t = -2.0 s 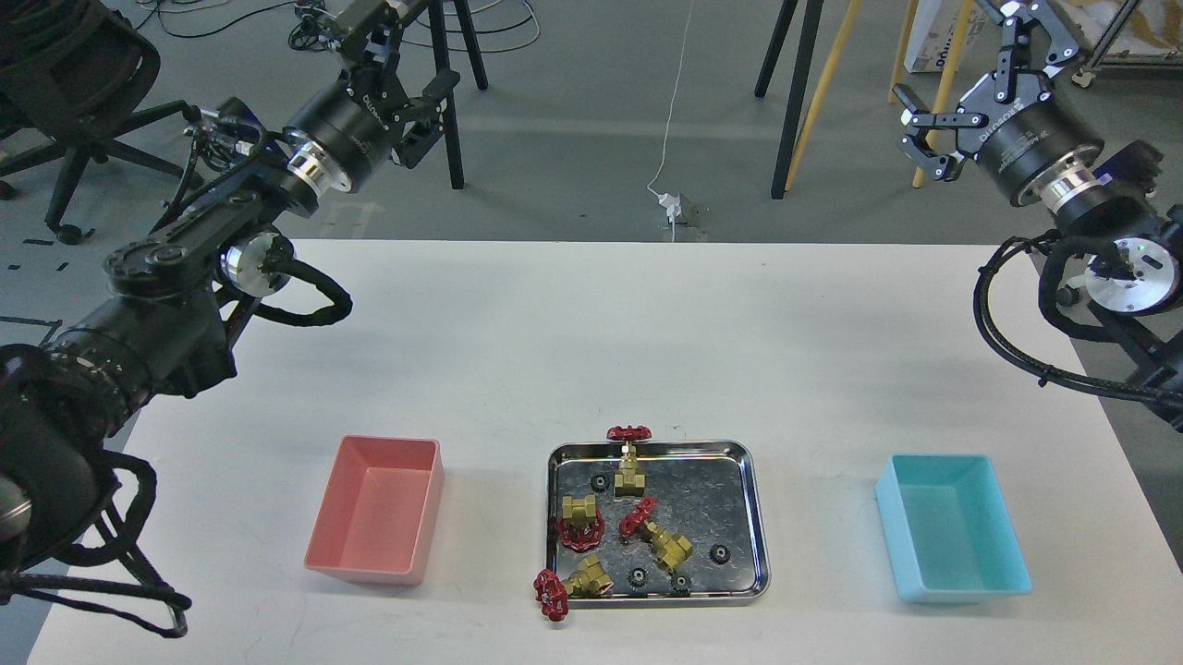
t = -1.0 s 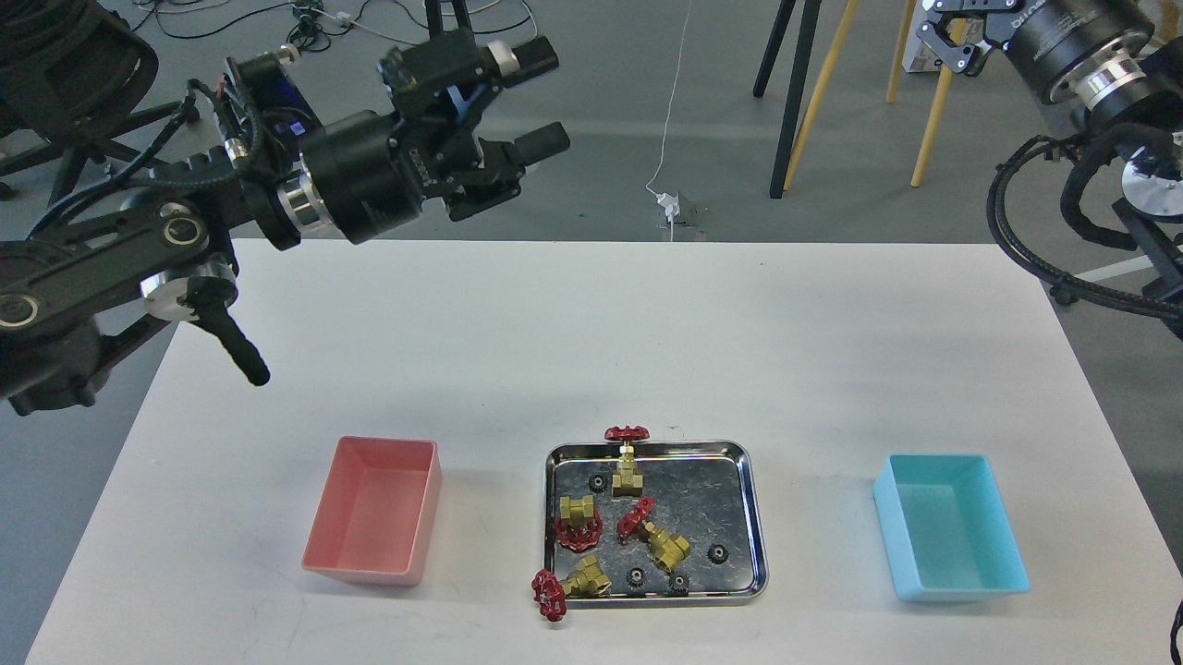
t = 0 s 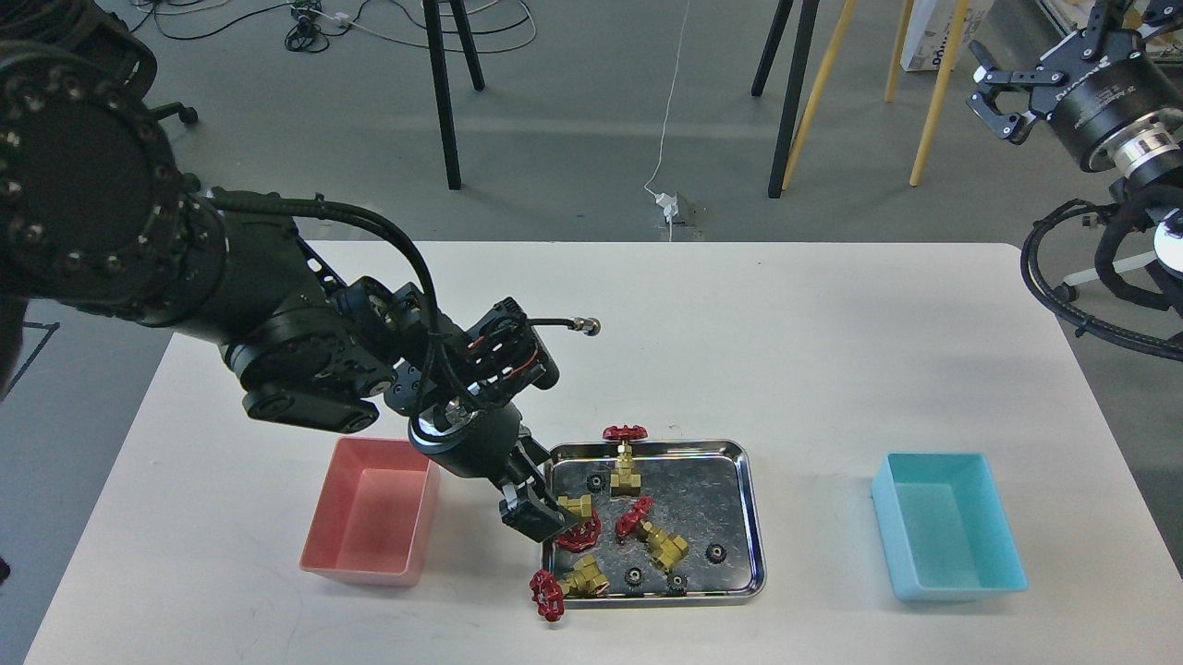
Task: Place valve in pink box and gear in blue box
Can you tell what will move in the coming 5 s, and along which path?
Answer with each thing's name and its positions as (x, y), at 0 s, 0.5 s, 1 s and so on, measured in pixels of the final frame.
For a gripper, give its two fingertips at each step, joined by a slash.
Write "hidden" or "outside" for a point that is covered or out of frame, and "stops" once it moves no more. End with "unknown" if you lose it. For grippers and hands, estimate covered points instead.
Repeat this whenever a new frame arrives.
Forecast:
brass valve with red handwheel: (579, 523) (579, 523) (579, 523) (579, 523) (579, 523) (579, 523) (579, 524) (580, 526) (597, 544) (565, 477) (492, 431)
robot's left gripper: (549, 526)/(524, 467) (550, 526)/(523, 473) (547, 533)/(519, 482) (561, 534)/(531, 485) (576, 531)/(548, 488) (578, 527)/(559, 496) (573, 518)/(565, 505) (572, 518)/(567, 510) (595, 529)/(591, 522) (563, 466)/(559, 460) (476, 410)/(470, 405)
robot's right gripper: outside/(977, 40) outside/(975, 63) (1060, 19)/(972, 93) (1053, 26)/(966, 99) (1048, 41)/(963, 113) (1047, 45)/(962, 116) (1046, 51)/(962, 121) (1044, 55)/(961, 125) (1047, 54)/(962, 124) (1046, 52)/(961, 121) outside

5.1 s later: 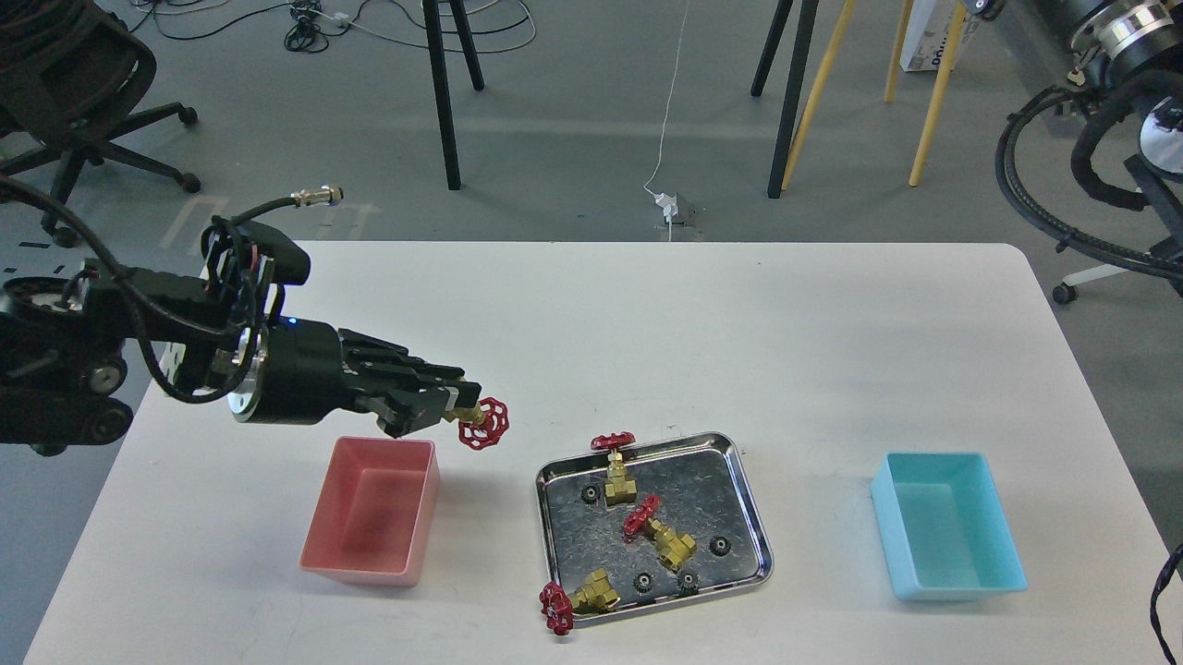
brass valve with red handwheel: (475, 421) (416, 452) (396, 479) (389, 497) stops
robot's left gripper: (447, 403)/(442, 398) (355, 468)/(350, 464) (349, 490)/(329, 475) (393, 442)/(347, 413) (432, 193)/(400, 223) (542, 55)/(534, 130) (578, 55)/(570, 132) outside/(480, 83) (464, 65)/(499, 147) (480, 77)/(514, 157) (487, 81)/(521, 161)
robot's right gripper: outside outside outside outside outside outside/(975, 78) (828, 59)/(871, 135) (768, 406)/(818, 334) (784, 526)/(801, 454) (772, 508)/(789, 454) (750, 469)/(778, 421)

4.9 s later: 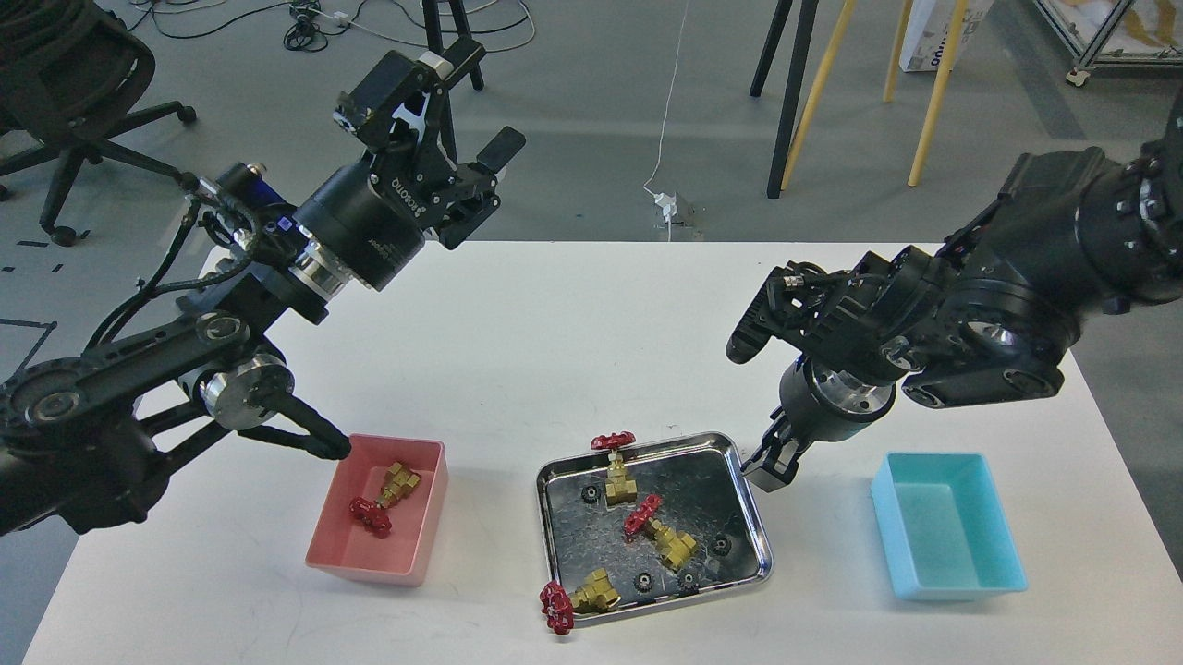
robot's left gripper: (487, 80)/(521, 160) (489, 92)/(521, 171) (493, 94)/(526, 172) (511, 104)/(544, 182) (517, 106)/(549, 183) (510, 110)/(542, 185) (511, 124)/(542, 198) (504, 130)/(533, 203) (504, 134)/(534, 207) stops
robot's right gripper: (750, 476)/(777, 427) (743, 457)/(775, 407) (738, 454)/(777, 393) (745, 455)/(771, 404) (766, 509)/(782, 458) (746, 545)/(752, 489) (729, 552)/(733, 498) (731, 560)/(731, 505) (720, 564)/(720, 512) (717, 566)/(717, 516) (711, 563)/(712, 517)

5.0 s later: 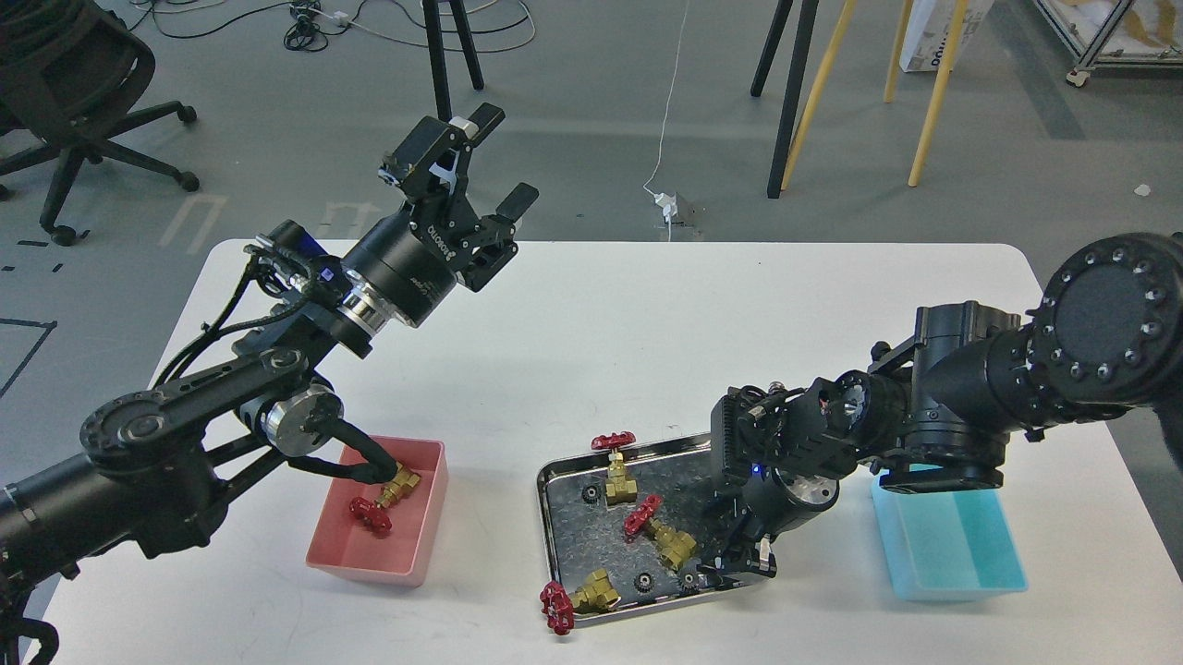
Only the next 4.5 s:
small black gear: (719, 545) (719, 545) (718, 546) (713, 551) (712, 548) (713, 524) (708, 481) (907, 449) (964, 501) (948, 514)
robot's left gripper: (506, 141)/(535, 212) (509, 143)/(538, 215) (507, 145)/(535, 216) (506, 147)/(535, 218) (503, 153)/(531, 223) (502, 157)/(530, 227) (503, 157)/(531, 227) (521, 166)/(550, 236) (541, 171)/(569, 242) (496, 96)/(532, 172)
robot's right gripper: (711, 562)/(711, 516) (712, 562)/(711, 522) (715, 558)/(714, 529) (717, 553)/(716, 534) (713, 552)/(712, 542) (712, 548)/(711, 537) (695, 480)/(694, 470) (920, 448)/(921, 436) (964, 531)/(975, 454) (805, 238)/(862, 236)

